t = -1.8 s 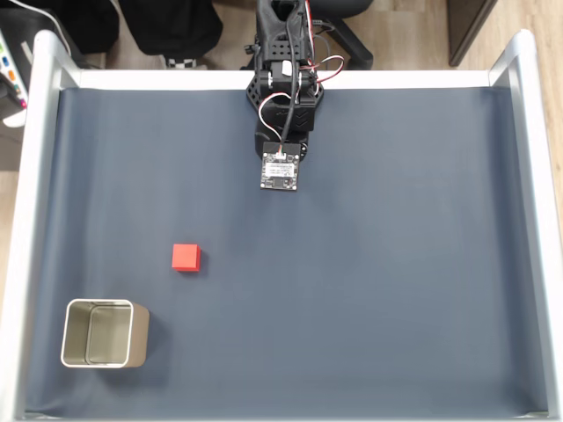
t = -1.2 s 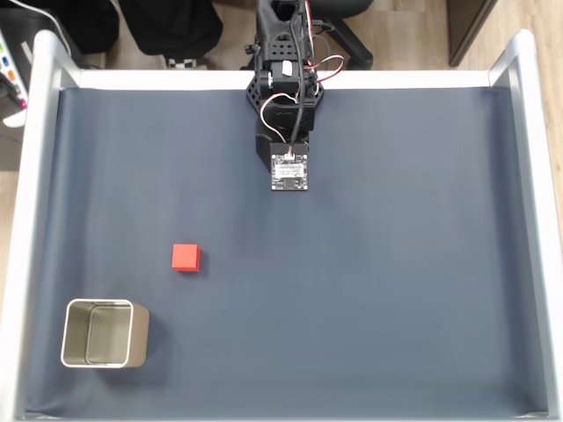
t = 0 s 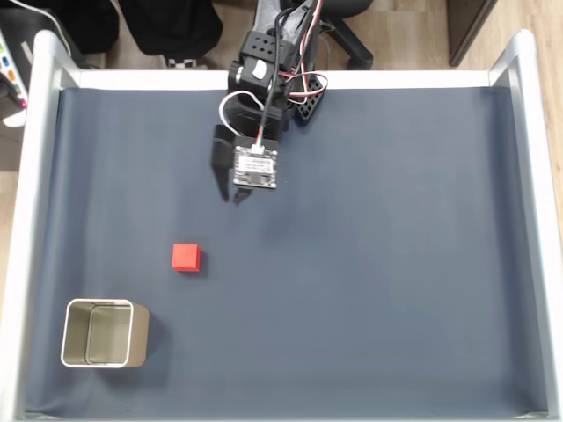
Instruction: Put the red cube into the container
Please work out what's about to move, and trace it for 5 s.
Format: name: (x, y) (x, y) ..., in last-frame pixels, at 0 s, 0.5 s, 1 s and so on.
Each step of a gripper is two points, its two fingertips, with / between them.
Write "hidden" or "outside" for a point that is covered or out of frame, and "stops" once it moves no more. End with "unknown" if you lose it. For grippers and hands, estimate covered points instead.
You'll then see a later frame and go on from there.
red cube: (186, 258) (186, 258) (186, 258) (186, 258) (186, 258) (186, 258) hidden hidden (172, 257) (114, 273) (84, 302)
gripper: (230, 203)/(230, 203) (182, 208)/(190, 210) (155, 236)/(190, 248) (155, 247)/(195, 262) (162, 258)/(201, 272) (165, 263)/(203, 276) (167, 265)/(190, 273) (170, 265)/(185, 270) (171, 259)/(187, 266) (106, 277)/(123, 287) (75, 304)/(90, 315)

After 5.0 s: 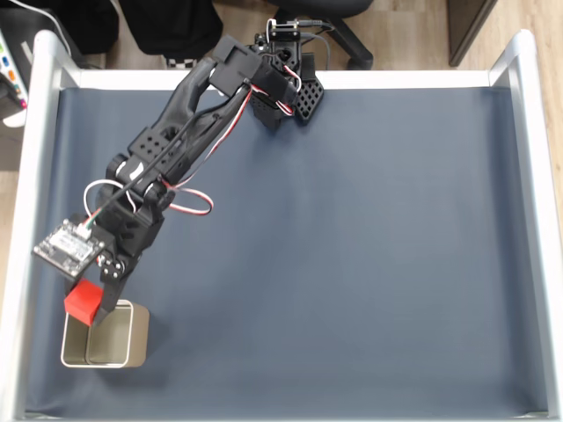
red cube: (84, 302) (87, 316) (91, 325) (110, 333) (112, 339) (106, 342) stops
gripper: (75, 304)/(90, 315) (78, 319)/(92, 330) (81, 329)/(96, 340) (75, 336)/(95, 351) (73, 337)/(101, 359) (82, 334)/(96, 345) (188, 319)/(188, 319) (280, 253)/(280, 253) (282, 229)/(282, 229) (284, 198)/(284, 198) (282, 180)/(282, 180)

